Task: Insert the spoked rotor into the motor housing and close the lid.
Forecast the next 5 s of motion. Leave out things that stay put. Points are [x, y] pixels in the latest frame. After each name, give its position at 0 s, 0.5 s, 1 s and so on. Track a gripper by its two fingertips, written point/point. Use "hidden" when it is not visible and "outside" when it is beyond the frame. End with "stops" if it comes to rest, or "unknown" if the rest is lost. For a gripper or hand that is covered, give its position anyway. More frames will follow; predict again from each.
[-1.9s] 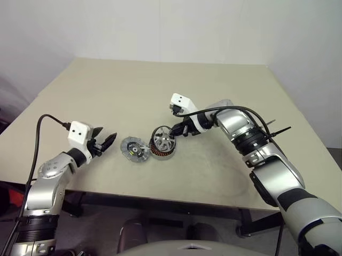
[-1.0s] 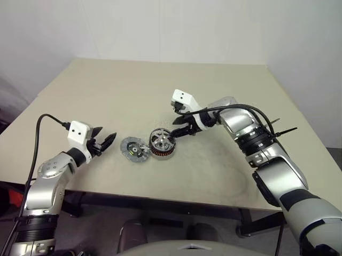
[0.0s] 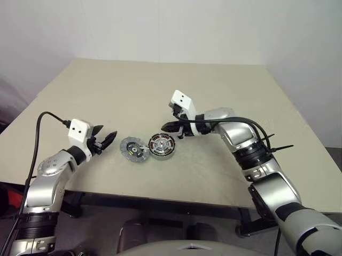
silver spoked rotor: [161, 145] [161, 145] [161, 145] [161, 145] [160, 145] [160, 144] [159, 144] [160, 143] [177, 131] [175, 143] [173, 143]
round motor housing: [162, 147] [162, 147] [162, 147] [162, 147] [160, 147] [160, 147] [159, 146] [160, 145] [176, 133] [175, 146] [173, 145]
round grey motor lid: [135, 149] [134, 150] [134, 150] [134, 150] [134, 150] [133, 150] [132, 151] [136, 150] [151, 129] [159, 127] [164, 126]
left gripper: [104, 125]/[118, 131] [104, 124]/[118, 130] [104, 123]/[118, 128] [104, 122]/[118, 127] [104, 122]/[118, 127] [104, 123]/[118, 128] [104, 123]/[117, 128] [104, 123]/[117, 129] [105, 129]/[118, 134] [104, 133]/[118, 137] [102, 132]/[116, 136]
right gripper: [162, 126]/[161, 129] [166, 127]/[166, 132] [170, 128]/[172, 135] [172, 128]/[177, 142] [173, 141]/[181, 157] [171, 143]/[177, 156] [169, 145]/[173, 155] [168, 146]/[172, 154] [178, 134]/[182, 141] [170, 143]/[168, 149] [162, 129]/[157, 137]

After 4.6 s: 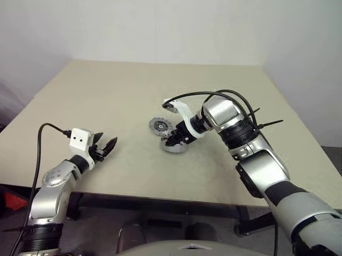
silver spoked rotor: [174, 141] [172, 144] [171, 147] [169, 149] [167, 148] [166, 148] [166, 148] [164, 147] [162, 139] [158, 131] [157, 136]
round motor housing: [174, 143] [172, 146] [171, 149] [169, 150] [167, 150] [166, 150] [166, 150] [164, 149] [160, 142] [155, 134] [156, 138]
round grey motor lid: [161, 127] [165, 126] [168, 125] [170, 124] [167, 124] [166, 124] [168, 123] [168, 123] [174, 127] [180, 136] [182, 135]
left gripper: [104, 133]/[118, 137] [102, 131]/[116, 136] [101, 130]/[114, 135] [100, 129]/[114, 134] [101, 127]/[115, 131] [101, 126]/[115, 131] [101, 126]/[114, 131] [100, 126]/[114, 131] [100, 128]/[114, 132] stops
right gripper: [167, 140]/[166, 145] [160, 126]/[155, 136] [153, 112]/[145, 126] [159, 112]/[161, 135] [166, 134]/[178, 155] [171, 148]/[188, 166] [174, 150]/[182, 160] [172, 150]/[176, 156] [165, 143]/[167, 149] [155, 131]/[152, 136] [150, 124]/[146, 128]

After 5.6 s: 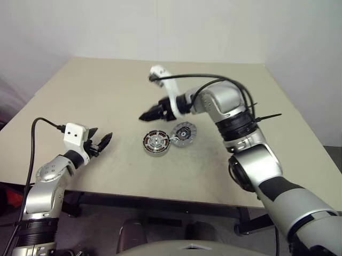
round grey motor lid: [183, 134] [182, 132] [181, 130] [179, 125] [177, 122] [176, 121] [173, 121] [166, 129] [160, 137] stops
left gripper: [98, 128]/[113, 132] [103, 126]/[116, 130] [107, 123]/[121, 128] [107, 124]/[120, 128] [106, 123]/[120, 128] [106, 123]/[119, 128] [103, 123]/[116, 128] [96, 116]/[110, 121] [94, 109]/[108, 114] [98, 109]/[113, 114] [105, 112]/[119, 117]
right gripper: [144, 115]/[138, 119] [165, 113]/[159, 120] [181, 131]/[179, 135] [184, 129]/[183, 133] [184, 125]/[185, 129] [184, 120]/[186, 125] [177, 111]/[176, 115] [167, 119]/[165, 122] [163, 127]/[160, 129] [161, 127]/[157, 132] [158, 128]/[152, 137]

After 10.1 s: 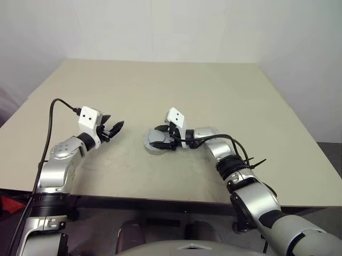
round grey motor lid: [157, 139] [158, 140] [159, 140] [159, 141] [160, 141] [160, 142] [161, 143] stops
left gripper: [111, 115]/[124, 121] [111, 115]/[125, 121] [111, 115]/[125, 121] [124, 120]/[135, 124] [140, 126]/[149, 129] [150, 132]/[157, 132] [151, 140]/[158, 136] [153, 145]/[160, 140] stops
right gripper: [154, 128]/[149, 143] [155, 128]/[150, 144] [156, 129]/[151, 145] [156, 130]/[151, 146] [156, 130]/[152, 146] [157, 131]/[153, 147] [157, 132]/[154, 148] [158, 132]/[154, 149] [162, 129]/[156, 146] [167, 128]/[162, 137] [173, 135]/[169, 136]

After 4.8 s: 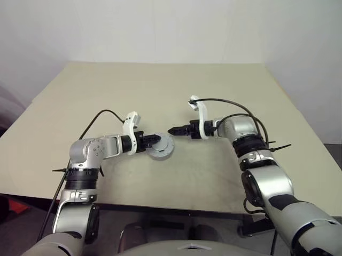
round motor housing: [160, 147] [160, 147] [157, 147] [152, 146] [152, 144] [152, 142] [146, 138] [142, 135] [145, 135] stops
round grey motor lid: [160, 145] [160, 145] [157, 145] [152, 144] [151, 142] [151, 139] [144, 135] [140, 134] [144, 133] [147, 132] [147, 132]
left gripper: [154, 143]/[161, 138] [153, 143]/[160, 138] [150, 143]/[157, 138] [146, 143]/[153, 136] [146, 141]/[151, 134] [144, 139]/[150, 131] [138, 135]/[143, 125] [132, 133]/[138, 121] [131, 134]/[136, 121] [128, 136]/[132, 121] [122, 139]/[126, 118]
right gripper: [171, 130]/[167, 131] [176, 143]/[173, 142] [170, 149]/[157, 143] [164, 146]/[152, 136] [162, 143]/[153, 135] [162, 140]/[153, 132] [156, 132]/[149, 124] [150, 125]/[146, 118] [151, 124]/[146, 117] [151, 121]/[147, 118] [151, 126]/[146, 132]

